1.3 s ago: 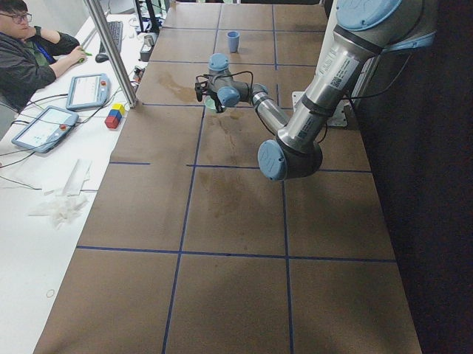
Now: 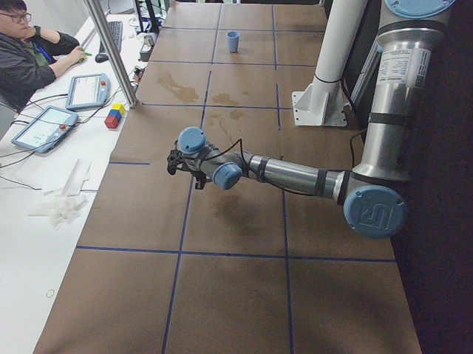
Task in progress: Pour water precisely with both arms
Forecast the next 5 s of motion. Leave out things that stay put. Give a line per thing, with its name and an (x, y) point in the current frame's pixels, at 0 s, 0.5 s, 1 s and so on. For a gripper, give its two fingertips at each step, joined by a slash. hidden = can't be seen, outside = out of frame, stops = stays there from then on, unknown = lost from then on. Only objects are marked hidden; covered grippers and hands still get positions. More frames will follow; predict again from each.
robot's left gripper: (205, 184)/(205, 183) (209, 206)/(209, 206) (207, 213)/(207, 213) (211, 212)/(212, 212) (217, 212)/(217, 211) (216, 212)/(217, 205) (207, 211)/(211, 190) (194, 216)/(201, 194) (190, 234)/(200, 210) (206, 262)/(215, 235) (209, 257)/(217, 231)

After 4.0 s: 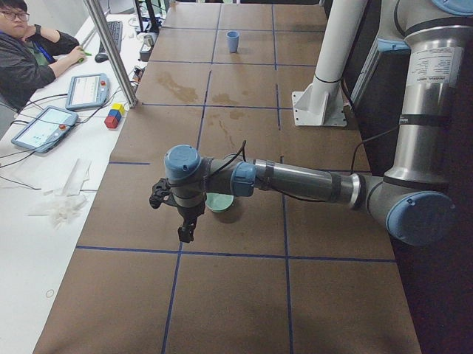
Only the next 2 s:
robot's left gripper: (190, 234)/(200, 210) (206, 262)/(215, 235) (209, 257)/(217, 231) stops

